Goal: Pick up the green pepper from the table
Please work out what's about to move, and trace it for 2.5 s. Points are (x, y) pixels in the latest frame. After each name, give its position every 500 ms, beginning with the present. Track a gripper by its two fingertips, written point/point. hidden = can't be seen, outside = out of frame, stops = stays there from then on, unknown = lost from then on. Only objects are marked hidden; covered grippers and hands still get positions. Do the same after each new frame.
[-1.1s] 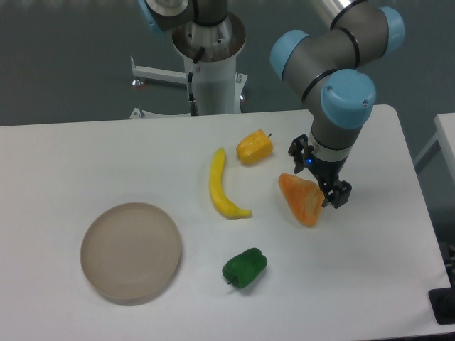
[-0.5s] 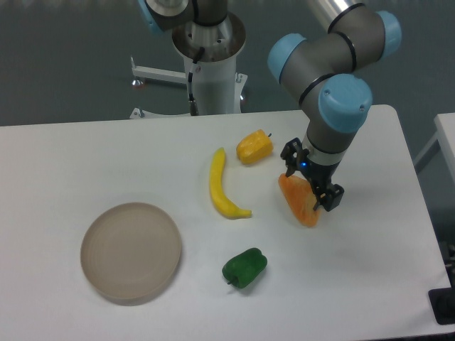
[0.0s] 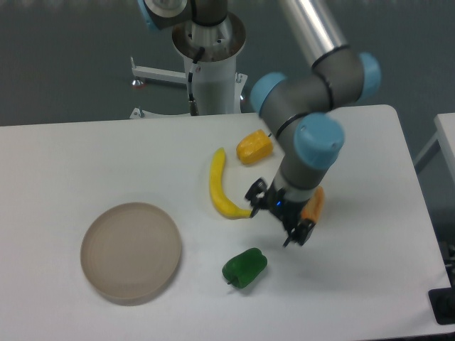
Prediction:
green pepper: (245, 268) (245, 268) (246, 266) (253, 256) (270, 235) (299, 201)
gripper: (287, 243)/(255, 217) (269, 279)/(237, 254) (261, 279)/(231, 254) (244, 268)/(244, 268) (278, 221)/(278, 221) (311, 190)/(311, 190)

